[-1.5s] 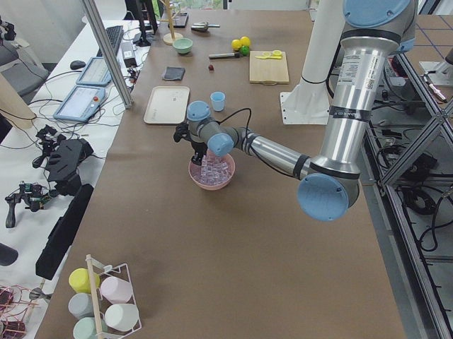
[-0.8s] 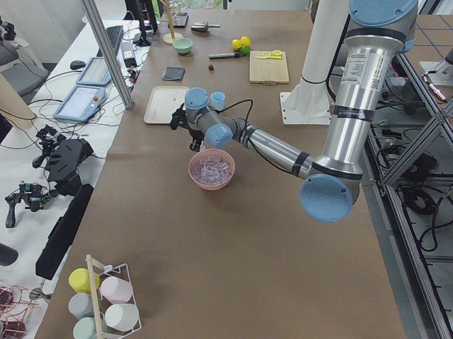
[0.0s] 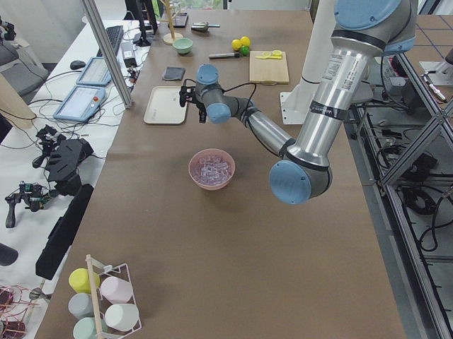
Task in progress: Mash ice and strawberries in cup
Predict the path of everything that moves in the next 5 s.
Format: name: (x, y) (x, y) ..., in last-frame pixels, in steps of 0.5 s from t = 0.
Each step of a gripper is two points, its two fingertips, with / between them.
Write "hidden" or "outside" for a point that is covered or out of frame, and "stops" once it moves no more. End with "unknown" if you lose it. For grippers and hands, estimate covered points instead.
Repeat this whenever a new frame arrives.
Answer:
clear ice cube: (202, 122) (209, 112) (215, 102) (220, 95) (220, 97) hidden hidden hidden hidden hidden hidden
robot's left gripper: (202, 122)/(203, 113) (212, 106)/(211, 98) (216, 97)/(215, 89) (218, 96)/(216, 88) (218, 96)/(216, 85) (220, 97)/(217, 82) (217, 108)/(219, 94) (203, 140)/(210, 127) (195, 191)/(204, 174) (200, 235)/(209, 211) (205, 244)/(214, 219)
robot's right gripper: (231, 2)/outside (231, 2)/outside (231, 2)/outside (231, 2)/outside (231, 2)/outside (231, 2)/outside (230, 2)/outside (229, 1)/outside (224, 6)/(224, 1) (215, 25)/(216, 20) (209, 48)/(211, 41)

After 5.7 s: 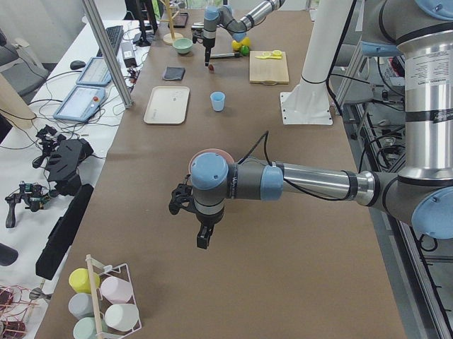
red strawberry: (211, 67) (211, 67) (211, 67) (211, 69) (212, 72) (213, 75) (214, 83) hidden hidden hidden hidden
robot's left gripper: (206, 244)/(214, 219) (206, 244)/(214, 219) (205, 244)/(214, 219) (205, 243)/(214, 218) (204, 243)/(214, 218) (203, 242)/(213, 217) (204, 243)/(214, 218) (204, 242)/(214, 218) (208, 244)/(218, 220) (213, 248)/(221, 222) (218, 250)/(225, 224)
robot's right gripper: (207, 65)/(208, 58) (209, 69)/(210, 62) (210, 70)/(211, 66) (210, 69)/(210, 66) (208, 68)/(208, 66) (212, 74)/(212, 72) (212, 85)/(212, 82) (215, 90)/(215, 87) (217, 90)/(218, 85) (218, 85)/(220, 78) (211, 69)/(214, 61)

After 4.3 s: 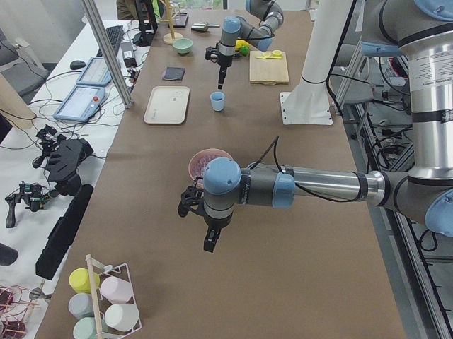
robot's left gripper: (211, 247)/(220, 222) (217, 249)/(224, 223) (220, 251)/(226, 225) (220, 252)/(226, 226) (219, 252)/(226, 226) (218, 251)/(225, 225) stops
robot's right gripper: (219, 88)/(221, 81) (214, 76)/(218, 68) (208, 57)/(209, 49) (207, 50)/(207, 42) (205, 52)/(205, 45) (209, 52)/(210, 45) (213, 56)/(213, 49) (216, 58)/(216, 52) (218, 60)/(218, 54) (218, 59)/(218, 56) (213, 59)/(213, 57)

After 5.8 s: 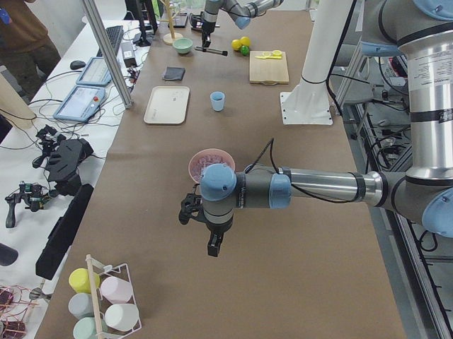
metal muddler with black tip: (211, 51) (212, 52) (213, 57) (214, 65) (215, 72) (217, 82) (216, 87) (215, 89) (215, 87) (215, 81) (215, 79)
robot's left gripper: (216, 251)/(223, 226) (217, 253)/(224, 227) (217, 253)/(224, 227) (216, 253)/(224, 227) (216, 253)/(224, 227) (219, 255)/(226, 229) (224, 259)/(231, 233) stops
robot's right gripper: (204, 52)/(203, 49) (205, 53)/(203, 50) (207, 54)/(205, 52) (211, 61)/(207, 59) (213, 70)/(209, 68) (215, 79)/(211, 77) (213, 78)/(209, 76) (212, 83)/(208, 81) (213, 84)/(209, 82) (213, 75)/(209, 73) (211, 83)/(207, 81)

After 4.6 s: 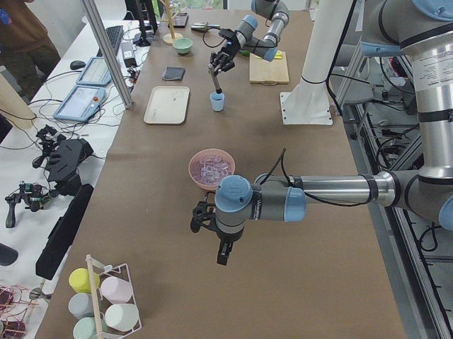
metal muddler with black tip: (215, 81) (215, 78) (215, 76) (215, 74) (223, 65) (230, 58) (228, 52) (225, 49) (223, 54) stops
robot's left gripper: (224, 259)/(231, 233) (224, 259)/(231, 233) (224, 259)/(231, 233) (224, 259)/(231, 233) (225, 260)/(232, 234) (227, 264)/(233, 237) (229, 268)/(235, 241) stops
robot's right gripper: (213, 75)/(209, 73) (211, 84)/(207, 82) (211, 84)/(207, 82) (211, 70)/(207, 68) (217, 61)/(215, 59) (223, 57)/(223, 55) (220, 49)/(221, 47) (219, 51)/(219, 49) (216, 58)/(216, 56) stops

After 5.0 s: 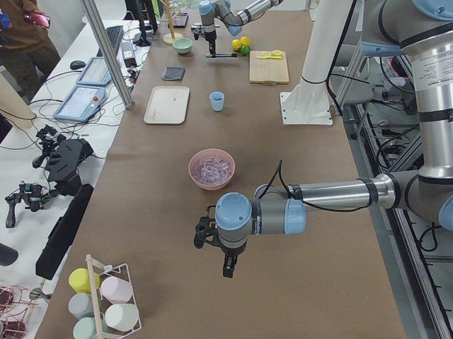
robot's right gripper: (215, 58)/(215, 55) (215, 58)/(215, 56) (216, 59)/(216, 57) (214, 61)/(215, 54) (211, 58)/(212, 51) (207, 46)/(208, 39) (214, 28)/(214, 20) (224, 15)/(223, 8) (227, 2)/outside outside (230, 0)/outside

